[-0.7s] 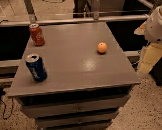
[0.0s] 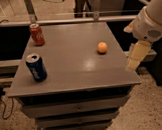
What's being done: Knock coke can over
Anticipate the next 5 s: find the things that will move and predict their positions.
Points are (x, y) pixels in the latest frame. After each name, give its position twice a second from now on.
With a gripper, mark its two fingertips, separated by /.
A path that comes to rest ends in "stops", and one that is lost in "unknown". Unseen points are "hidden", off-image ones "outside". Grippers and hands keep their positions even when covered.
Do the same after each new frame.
red coke can: (37, 35) (37, 35) (37, 35) (37, 35) (37, 35) (37, 35) (37, 35) (37, 35) (37, 35) (38, 34) (40, 31)
robot gripper: (129, 70)/(124, 30) (104, 58)/(103, 23) (78, 46)/(81, 15) (75, 46)/(79, 15) (67, 44)/(73, 16) (55, 42)/(65, 18) (44, 41)/(54, 21) (34, 41)/(43, 26) (30, 40)/(37, 28) (31, 37)/(34, 30) (34, 33)/(36, 29)

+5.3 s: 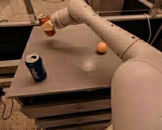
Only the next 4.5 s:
red coke can: (47, 25) (54, 24) (57, 27) (58, 34) (59, 41) (59, 44) (60, 46) (58, 48) stops
robot gripper: (42, 28)/(44, 24) (50, 29)/(51, 24) (55, 33)/(56, 27) (57, 40)/(58, 34) (59, 47)/(59, 41) (58, 51)/(58, 43) (58, 54)/(59, 43) (59, 57)/(59, 40) (60, 58)/(60, 35) (69, 51)/(71, 26)

